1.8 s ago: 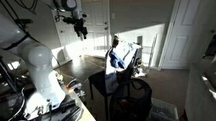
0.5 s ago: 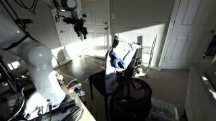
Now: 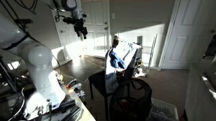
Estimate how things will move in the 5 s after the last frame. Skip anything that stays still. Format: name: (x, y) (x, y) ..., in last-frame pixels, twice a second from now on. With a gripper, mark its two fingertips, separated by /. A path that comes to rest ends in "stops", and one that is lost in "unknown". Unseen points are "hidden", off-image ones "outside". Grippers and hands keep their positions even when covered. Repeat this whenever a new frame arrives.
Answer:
gripper: (85, 39)/(80, 37) (85, 38)/(79, 37) (86, 38)/(80, 37) (92, 38)/(87, 37) (93, 37)/(89, 36) (99, 34)/(97, 33) (100, 34)/(98, 33) (100, 34)/(99, 33) (107, 38)/(106, 38) (112, 43)/(110, 43) (117, 46)/(116, 45)

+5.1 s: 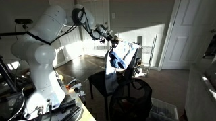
blue denim jeans: (119, 61) (119, 61) (119, 61) (119, 61) (118, 59) (116, 55) (113, 48) (113, 46) (115, 48) (117, 50) (117, 50)
gripper: (118, 46)/(116, 46) (118, 49)/(116, 48) (120, 50)/(120, 49) (120, 49)/(120, 48) (120, 46)/(120, 46) (118, 39)/(117, 39) (113, 30)/(113, 30) (113, 27)/(113, 27) (117, 30)/(117, 30) (119, 34)/(119, 33) (118, 34)/(119, 34)

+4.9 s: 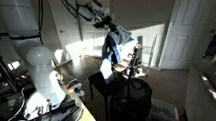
blue denim jeans: (117, 50) (116, 50) (122, 49) (129, 45) (136, 40) (136, 40) (133, 42) (135, 44) (136, 45) (133, 69) (130, 94)
gripper: (119, 34)/(119, 34) (118, 35)/(119, 35) (125, 31)/(126, 30) (132, 27)/(134, 26) (136, 12)/(138, 11) (134, 8)/(137, 6) (130, 16)/(133, 15) (131, 17)/(134, 15) (132, 16)/(135, 15) (130, 16)/(134, 14) (127, 12)/(137, 7)

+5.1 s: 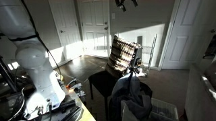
gripper: (126, 11)/(137, 6) (123, 11)/(134, 7) (119, 24)/(129, 21) (119, 23)/(129, 21) (119, 23)/(129, 21) (119, 23)/(129, 21) (119, 23)/(129, 21) (119, 23)/(129, 21) (119, 23)/(129, 21) (119, 23)/(129, 21) (115, 26)/(125, 24)

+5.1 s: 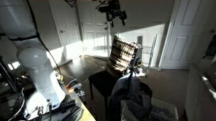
gripper: (114, 27)/(124, 26) (115, 38)/(125, 37) (121, 47)/(130, 45) (124, 51)/(133, 50) (122, 54)/(131, 53) (121, 56)/(130, 56) (120, 68)/(129, 69) (123, 82)/(132, 84) (126, 89)/(135, 91) (127, 90)/(135, 92) (125, 94)/(133, 97)

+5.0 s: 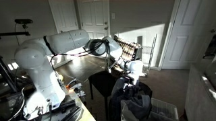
blue denim jeans: (130, 102) (130, 103) (130, 103) (131, 103) (131, 103) (130, 99) (127, 93) (121, 87) (122, 86) (129, 85) (129, 84)
gripper: (125, 94)/(133, 97) (124, 104)/(132, 107) (130, 104)/(133, 105) (138, 99)/(138, 99) (138, 96)/(139, 96) (134, 87)/(135, 87) (125, 72)/(125, 72) (119, 62)/(119, 62) (122, 61)/(122, 61) (130, 58)/(131, 58) (130, 57)/(131, 57)

